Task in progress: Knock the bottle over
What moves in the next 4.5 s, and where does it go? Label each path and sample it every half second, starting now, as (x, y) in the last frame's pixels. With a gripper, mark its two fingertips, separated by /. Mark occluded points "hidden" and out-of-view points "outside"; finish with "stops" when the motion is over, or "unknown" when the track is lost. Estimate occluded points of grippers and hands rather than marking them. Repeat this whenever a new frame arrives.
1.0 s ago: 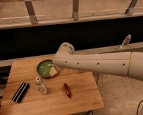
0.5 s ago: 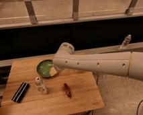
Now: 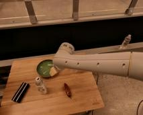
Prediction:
small white bottle: (41, 86) (41, 86) (41, 86) (41, 86) (41, 86) (41, 86) (40, 85) (37, 84) (34, 82) (32, 78)
robot's right gripper: (52, 74)/(64, 64) (52, 74)/(64, 64) (55, 72)/(61, 67) (58, 69)/(59, 69) (57, 70)/(57, 69) (57, 79)/(58, 78) (55, 89)/(56, 88) (47, 86)/(48, 85) (36, 82)/(36, 81) (41, 71)/(41, 70)

